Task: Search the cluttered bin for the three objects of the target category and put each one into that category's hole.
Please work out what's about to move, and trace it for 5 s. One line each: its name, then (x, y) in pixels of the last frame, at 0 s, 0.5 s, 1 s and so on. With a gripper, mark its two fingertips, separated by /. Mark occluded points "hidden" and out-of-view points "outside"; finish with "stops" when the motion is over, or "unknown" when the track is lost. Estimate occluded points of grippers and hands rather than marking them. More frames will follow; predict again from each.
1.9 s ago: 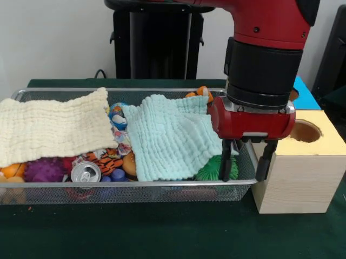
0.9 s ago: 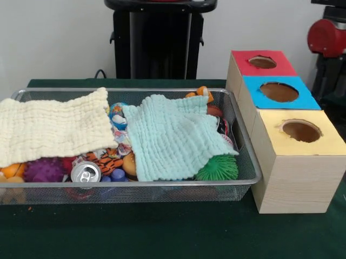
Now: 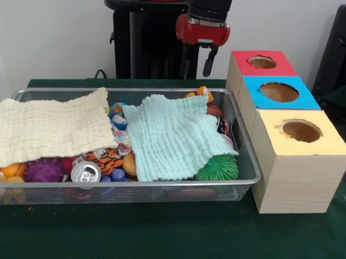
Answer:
wooden sorting box with three colored holes: (282, 129) (284, 129) (282, 129) (282, 129) (282, 129) (283, 129) (287, 126) (293, 123) stops
gripper: (203, 77)/(186, 76) (223, 70)/(211, 71) (219, 81)/(208, 82) (217, 82)/(207, 83) (217, 81)/(207, 82) (217, 81)/(207, 81) (224, 77)/(213, 79) (240, 68)/(230, 69) (243, 57)/(234, 57) stops

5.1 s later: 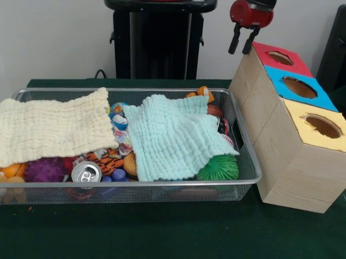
wooden sorting box with three colored holes: (292, 124) (290, 125) (281, 129) stops
gripper: (243, 53)/(233, 53) (249, 43)/(239, 43) (269, 31)/(260, 31) (273, 37)/(264, 37) (277, 48)/(268, 50) (278, 49)/(270, 51) (279, 49)/(270, 51) (284, 50)/(276, 52) (290, 51)/(282, 54) stops

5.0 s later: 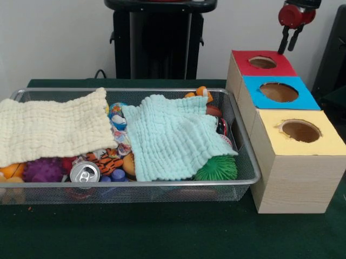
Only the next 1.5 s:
gripper: (289, 51)/(283, 54) (300, 52)/(296, 55) (327, 58)/(328, 61) (341, 55)/(340, 59)

